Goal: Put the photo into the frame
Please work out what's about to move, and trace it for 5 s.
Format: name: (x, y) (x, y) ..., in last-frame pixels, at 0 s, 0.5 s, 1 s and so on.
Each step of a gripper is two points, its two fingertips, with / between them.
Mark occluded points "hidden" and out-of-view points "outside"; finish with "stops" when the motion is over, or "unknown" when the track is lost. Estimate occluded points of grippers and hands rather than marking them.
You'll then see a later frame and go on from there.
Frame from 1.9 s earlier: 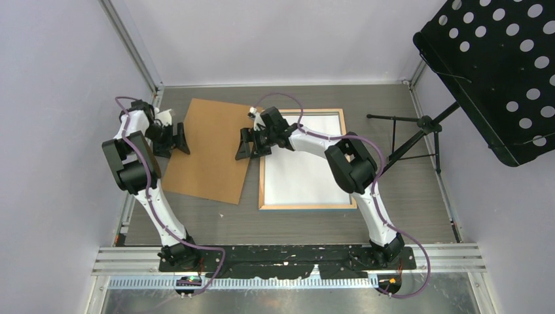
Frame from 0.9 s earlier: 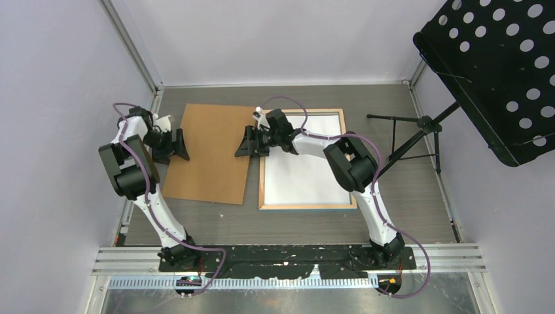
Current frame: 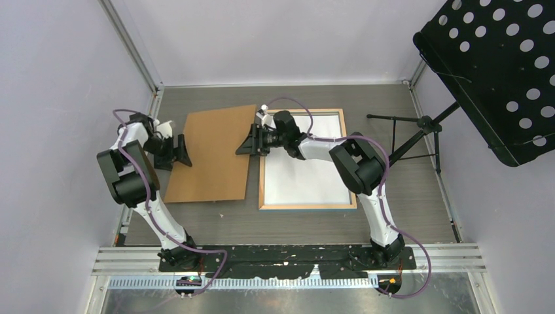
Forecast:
brown backing board: (213, 154) (216, 155) (215, 154) (212, 150) (212, 146) (217, 132) (243, 112) (247, 105) hidden (240, 116) (244, 119)
robot's left gripper: (175, 169)/(192, 164) (179, 173)/(195, 168) (177, 170)/(193, 165) (173, 160)/(191, 155) (173, 141)/(197, 137) (177, 122)/(202, 119) (193, 112)/(216, 110) (202, 99)/(222, 92) (216, 97)/(228, 80) (225, 110)/(233, 89) (230, 113)/(234, 102)
robot's right gripper: (235, 154)/(242, 156) (235, 153)/(240, 155) (238, 155)/(239, 156) (236, 155)/(236, 155) (235, 152)/(235, 152) (241, 138)/(242, 138) (256, 112)/(257, 111) (257, 106)/(258, 105) (249, 115)/(250, 115) (241, 118)/(242, 118) (242, 122)/(242, 121)

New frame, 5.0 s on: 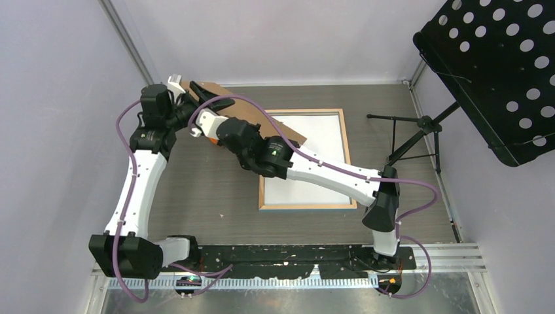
brown backing board: (243, 119) (252, 116) (256, 120) (253, 121) (259, 126) (278, 134) (295, 142) (299, 146) (302, 150) stops
robot's left gripper: (230, 113)/(234, 101) (234, 114)/(234, 113) (234, 118)/(234, 118) (231, 120)/(231, 119) (234, 127)/(234, 126) (247, 134)/(247, 134) (265, 136)/(265, 136) (268, 140)/(268, 140) (268, 143)/(268, 143) stops
robot's right gripper: (242, 122)/(242, 121) (245, 123)/(246, 123) (228, 139)/(233, 128) (228, 143)/(237, 125) (248, 107)/(264, 90) (273, 98)/(290, 83) (306, 93)/(325, 81) (333, 103)/(351, 97) (338, 119)/(353, 114) (330, 124)/(343, 118) (330, 126)/(342, 120)

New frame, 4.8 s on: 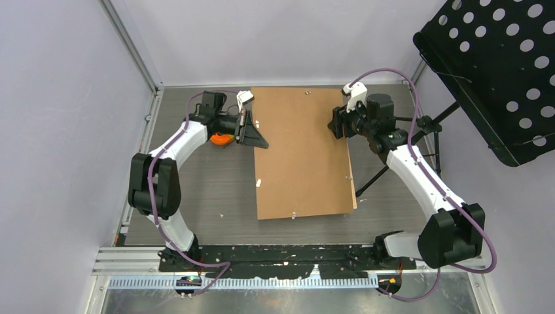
brown backing board: (303, 153) (302, 154) (302, 154) (302, 154) (302, 153) (302, 151) (303, 149) (303, 147) (304, 142) (305, 141) (301, 148)
robot's left gripper: (269, 145)/(269, 145) (269, 146)/(269, 146) (268, 146)/(268, 146) (268, 146)/(268, 146) (269, 146)/(268, 146) (269, 143)/(269, 142) (269, 143)/(269, 142) (269, 141)/(269, 141) (273, 131)/(273, 131) (272, 135)/(272, 134) (271, 141)/(271, 141)
robot's right gripper: (329, 125)/(342, 119) (330, 127)/(342, 120) (330, 130)/(342, 124) (334, 133)/(347, 126) (340, 161)/(352, 151) (342, 181)/(351, 169) (342, 186)/(351, 173) (342, 189)/(350, 176) (344, 189)/(352, 176) (352, 161)/(365, 151) (355, 153)/(369, 145)

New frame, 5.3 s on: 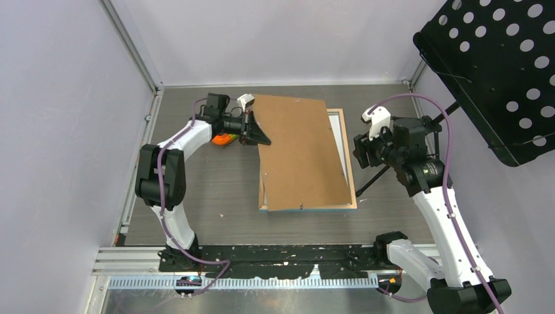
robot's left gripper: (271, 143)/(271, 142) (274, 142)/(274, 141) (276, 140)/(276, 140) (276, 140)/(276, 140) (277, 135)/(277, 134) (277, 136)/(277, 135) (279, 137)/(279, 137) (279, 138)/(280, 138) (282, 136)/(282, 136) (281, 138)/(281, 138) (276, 140)/(276, 140)
robot's right gripper: (354, 152)/(369, 144) (355, 153)/(369, 145) (347, 160)/(361, 151) (328, 176)/(338, 163) stops

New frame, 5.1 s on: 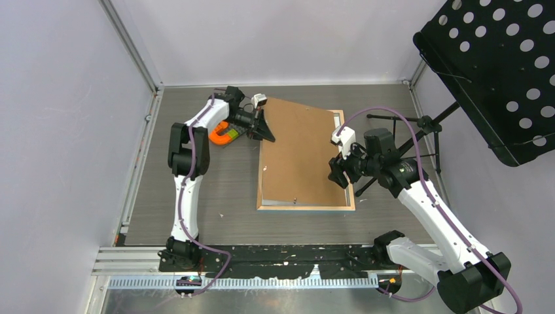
brown backing board: (303, 153) (304, 153) (304, 152) (304, 153) (304, 152) (310, 146) (313, 140) (309, 143) (302, 146) stops
robot's left gripper: (276, 140)/(276, 140) (277, 138)/(277, 138) (280, 136)/(280, 136) (277, 138)/(278, 138) (278, 138)/(278, 137) (282, 135)/(282, 134) (281, 127)/(281, 127) (280, 124)/(280, 124) (277, 134)/(277, 134) stops

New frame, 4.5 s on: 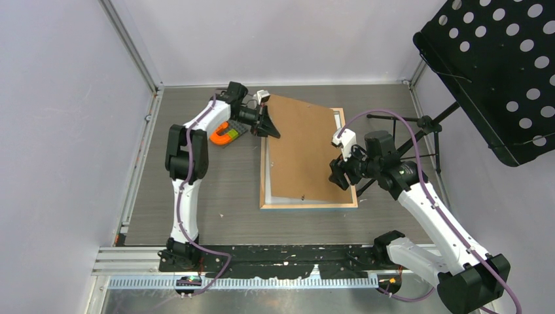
brown backing board: (305, 150) (305, 149) (307, 150) (306, 151) (306, 153) (306, 153) (306, 153) (306, 154) (307, 156) (308, 159) (309, 162)
robot's left gripper: (281, 136)/(281, 136) (281, 136)/(281, 136) (281, 137)/(281, 137) (281, 138)/(281, 138) (281, 140)/(281, 140) (281, 140)/(281, 139) (281, 140)/(281, 140) (281, 143)/(281, 143) (280, 144)/(281, 144) (280, 146)/(281, 146) (279, 153)/(279, 152)
robot's right gripper: (330, 179)/(340, 166) (330, 179)/(340, 167) (331, 179)/(341, 167) (338, 170)/(351, 161) (340, 161)/(354, 154) (339, 158)/(352, 154) stops

